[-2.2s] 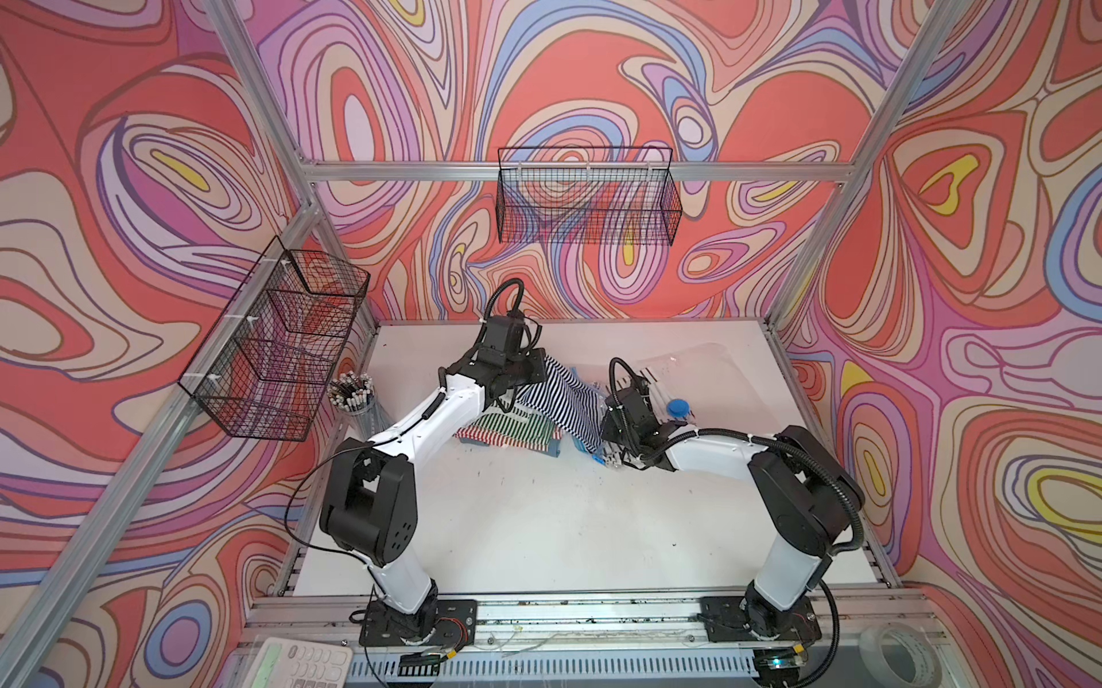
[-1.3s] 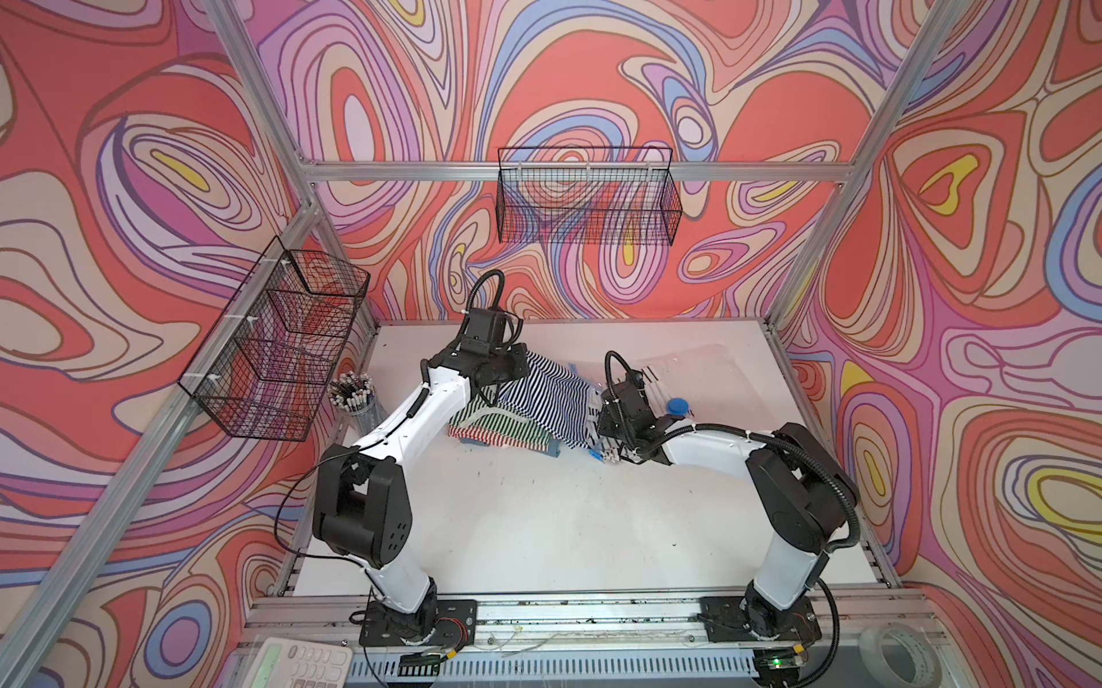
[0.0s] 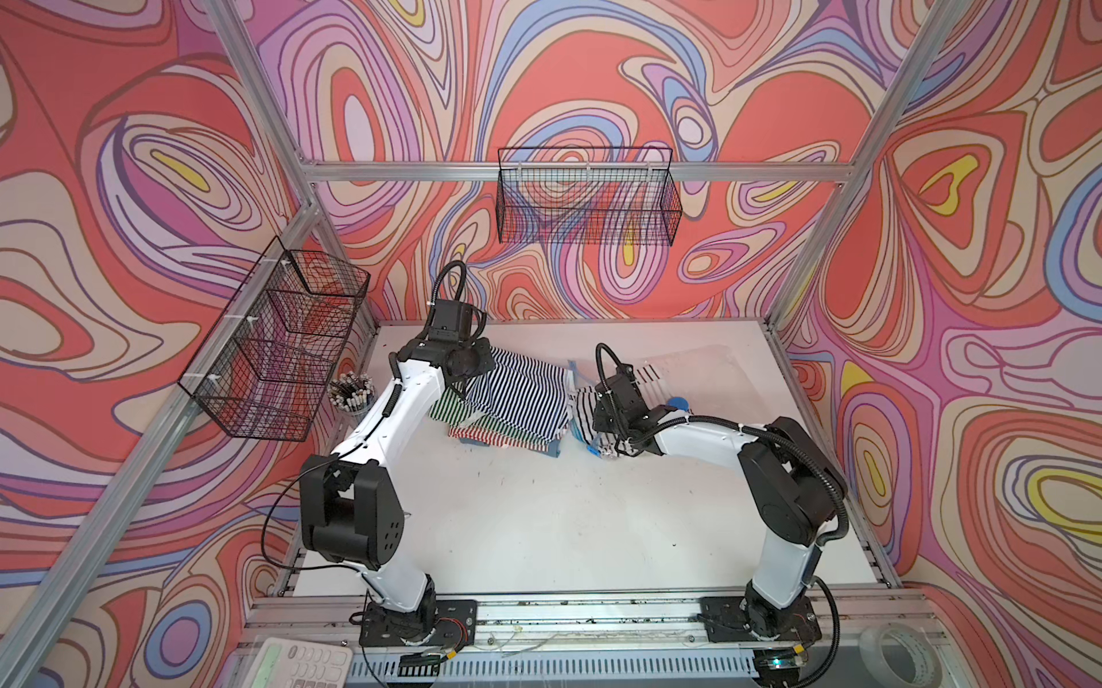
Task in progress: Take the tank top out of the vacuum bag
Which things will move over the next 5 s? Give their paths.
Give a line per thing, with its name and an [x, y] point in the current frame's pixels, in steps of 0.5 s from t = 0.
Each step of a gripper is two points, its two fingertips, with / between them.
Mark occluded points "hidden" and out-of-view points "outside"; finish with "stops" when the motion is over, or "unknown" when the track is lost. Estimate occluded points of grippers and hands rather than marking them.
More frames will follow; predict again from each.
navy tank top with thin white stripes: [515, 394] [506, 402] [504, 407] [503, 409] stops
left gripper: [491, 359]/[491, 353] [472, 372]/[472, 365] [471, 380]/[471, 368] [497, 393]/[494, 374] [521, 409]/[518, 387] [531, 425]/[531, 404] [548, 427]/[547, 404] [572, 422]/[570, 399] [596, 415]/[592, 394] [606, 407]/[601, 388] [608, 413]/[603, 394]
right gripper: [594, 420]/[594, 413] [592, 418]/[592, 411] [592, 417]/[592, 410] [592, 416]/[592, 409] [592, 417]/[592, 410] [592, 418]/[592, 411] [595, 416]/[595, 409] [602, 414]/[602, 407] [610, 413]/[610, 406] stops

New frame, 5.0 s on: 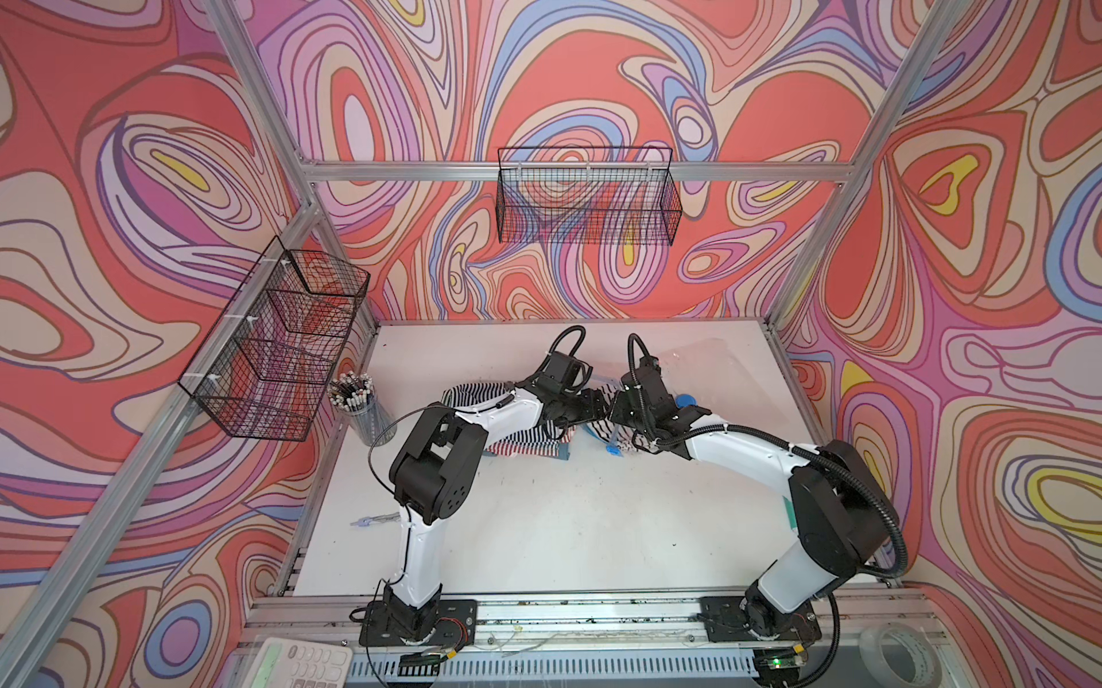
white tank top with black stripes: [630, 408] [631, 408] [631, 408] [632, 408] [635, 406] [637, 405] [639, 405] [638, 405] [624, 408] [610, 411] [602, 413]
left gripper: [608, 413]/[603, 394] [611, 416]/[607, 397] [615, 419]/[611, 400] [618, 421]/[615, 402] [621, 417]/[618, 400] [621, 414]/[618, 400] [619, 411]/[617, 401] [615, 409]/[614, 402] [601, 407]/[600, 400] [586, 405]/[586, 398] [582, 410]/[582, 400]

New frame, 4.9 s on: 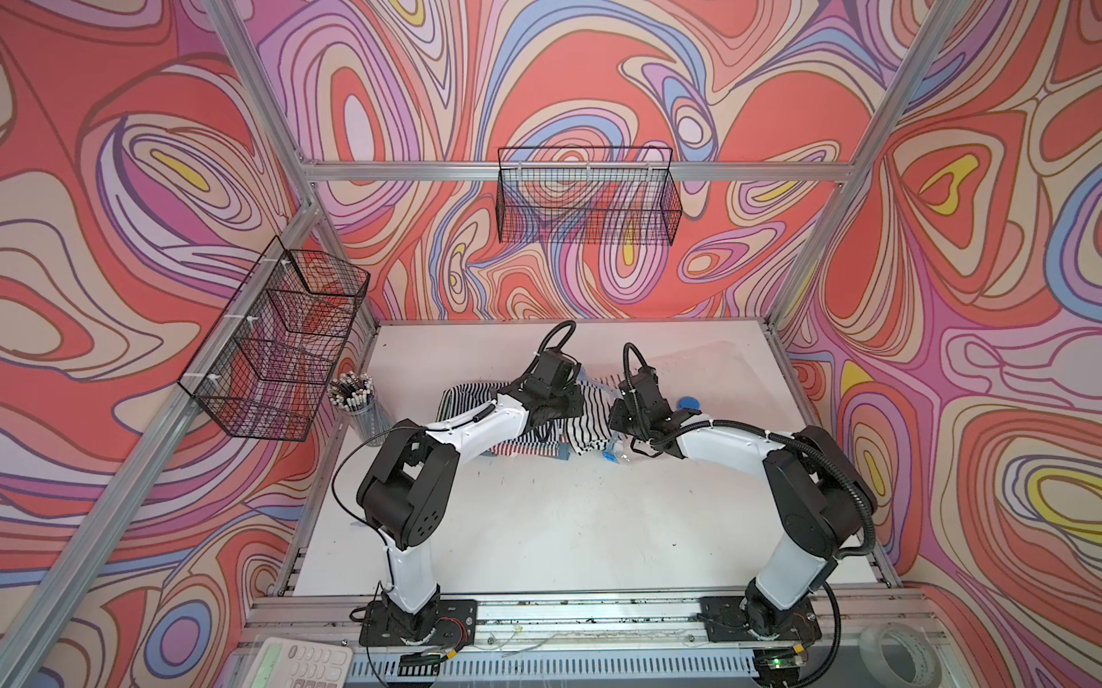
white tank top with black stripes: [603, 413] [601, 415] [601, 415] [601, 413] [599, 412] [595, 411] [592, 411] [583, 411] [568, 411] [555, 411] [540, 410]
left gripper: [582, 408]/[582, 399] [584, 418]/[584, 404] [585, 421]/[585, 409] [585, 413]/[585, 404] [585, 406]/[585, 399] [584, 400]/[584, 393] [581, 397]/[581, 390] [569, 395]/[569, 388] [553, 392]/[553, 385] [540, 387]/[540, 380] [522, 381]/[522, 374]

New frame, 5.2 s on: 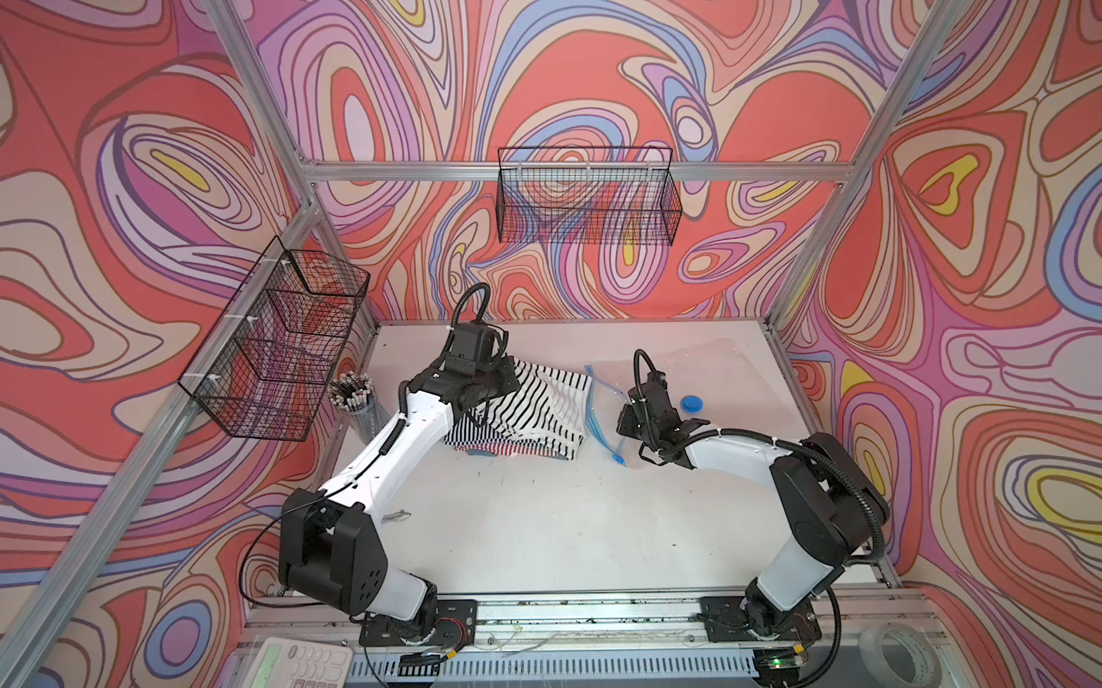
white tank top with black stripes: [534, 409] [517, 406] [508, 408] [503, 411] stops
left gripper: [515, 378]/[515, 372] [491, 377]/[491, 370] [478, 385]/[479, 377] [471, 395]/[474, 387] [468, 398]/[467, 386] [472, 394]/[457, 369] [467, 412]/[445, 389] [464, 417]/[431, 399] [466, 425]/[431, 406] stops
right gripper: [620, 423]/[620, 416] [618, 423]/[618, 416] [617, 422]/[618, 415] [616, 421]/[617, 413] [610, 417]/[612, 405] [604, 404]/[608, 380] [638, 389]/[646, 363] [671, 406]/[685, 382] [688, 419]/[713, 395] [695, 419]/[730, 397] [697, 415]/[730, 394]

